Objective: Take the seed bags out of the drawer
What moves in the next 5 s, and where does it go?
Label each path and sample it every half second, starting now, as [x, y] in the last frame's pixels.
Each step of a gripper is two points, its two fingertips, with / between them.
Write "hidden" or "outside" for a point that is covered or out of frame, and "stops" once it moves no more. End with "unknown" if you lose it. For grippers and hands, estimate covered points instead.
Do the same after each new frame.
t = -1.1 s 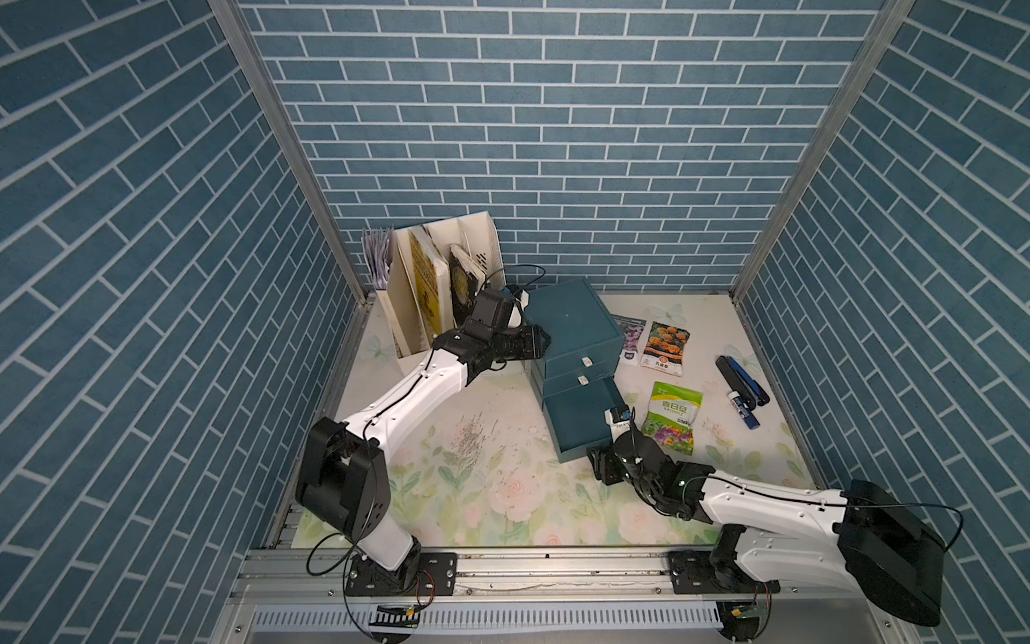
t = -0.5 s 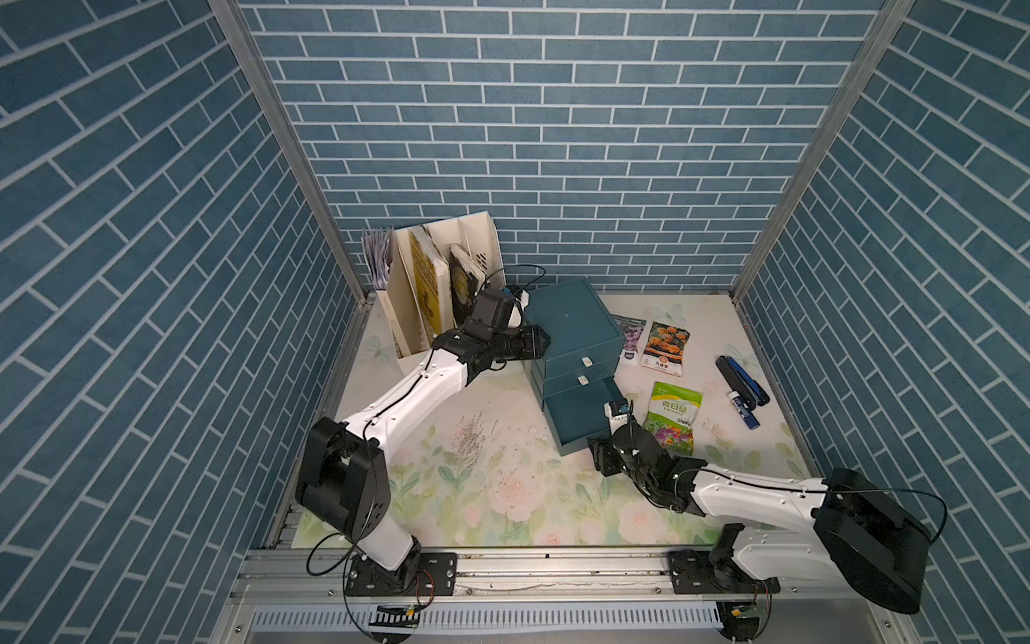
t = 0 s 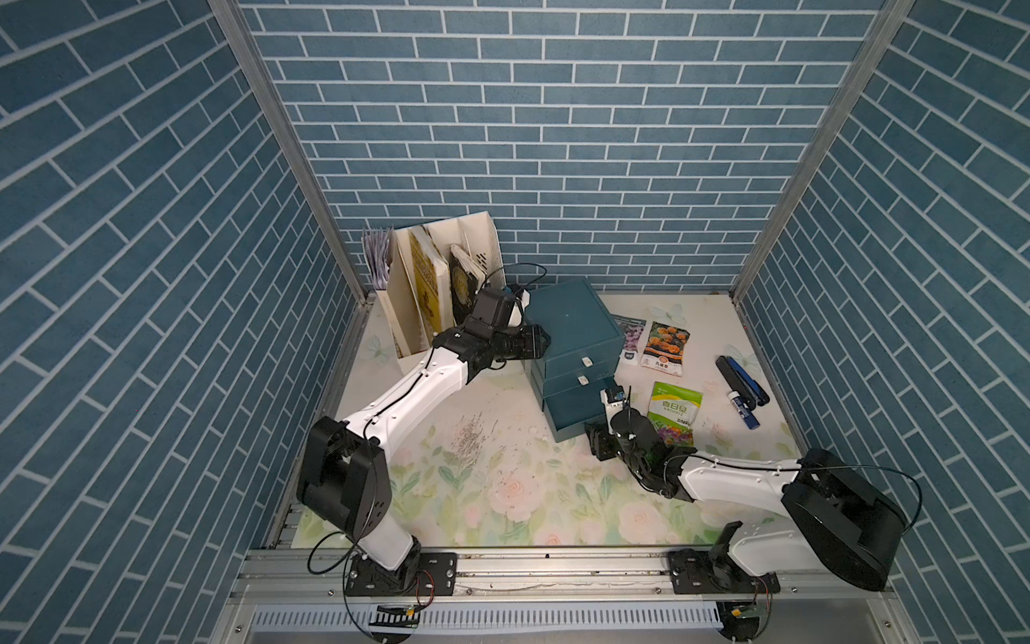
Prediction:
teal bottom drawer: [579, 396] [576, 386] [573, 378] [571, 372] stops
left gripper: [547, 335]/[544, 349] [547, 335]/[544, 349] [547, 335]/[544, 349] [547, 335]/[544, 349] [547, 335]/[544, 349] [547, 333]/[545, 348] [537, 330]/[540, 346] [504, 343]/[513, 351] [460, 364]/[481, 364] [423, 365]/[457, 365] [399, 372]/[444, 369]
right gripper: [586, 428]/[602, 423] [581, 417]/[599, 412] [577, 406]/[593, 402] [573, 400]/[590, 395] [571, 397]/[588, 394] [571, 399]/[589, 395] [586, 405]/[604, 400] [629, 394]/[649, 390] [673, 382]/[695, 378] [682, 375]/[716, 374] [687, 376]/[727, 377]

